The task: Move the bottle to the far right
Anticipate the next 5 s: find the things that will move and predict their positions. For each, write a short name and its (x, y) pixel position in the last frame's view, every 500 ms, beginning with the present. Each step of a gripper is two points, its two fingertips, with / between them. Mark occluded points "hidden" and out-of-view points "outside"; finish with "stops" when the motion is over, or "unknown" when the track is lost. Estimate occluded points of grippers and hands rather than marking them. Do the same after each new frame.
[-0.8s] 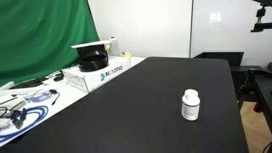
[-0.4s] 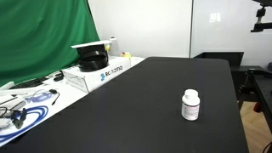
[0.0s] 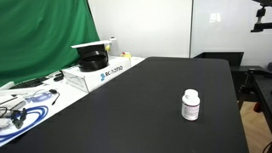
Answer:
white pill bottle: (191, 105) (191, 105) (191, 105) (191, 105) (191, 105) (191, 105) (191, 105) (184, 96) (173, 80) (163, 64) (153, 58)
black robot gripper: outside (210, 5)/(212, 1) (188, 31)/(196, 31) (183, 56)/(191, 51) (182, 77)/(190, 68) (185, 92)/(192, 82) (189, 100)/(194, 90) (184, 92)/(188, 84) (173, 75)/(177, 70) (161, 58)/(166, 56) (151, 53)/(156, 52)

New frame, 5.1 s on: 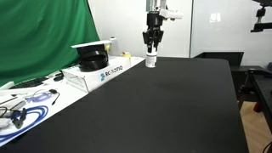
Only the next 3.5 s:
white pill bottle: (151, 58) (149, 57) (148, 56) (148, 56) (149, 55) (150, 61) (150, 64) (150, 64)
black robot gripper: (149, 52)/(155, 51) (147, 52)/(152, 51) (145, 52)/(151, 51) (146, 52)/(151, 51) (147, 51)/(152, 50) (148, 58)/(153, 56) (146, 60)/(153, 57) (140, 48)/(150, 46)

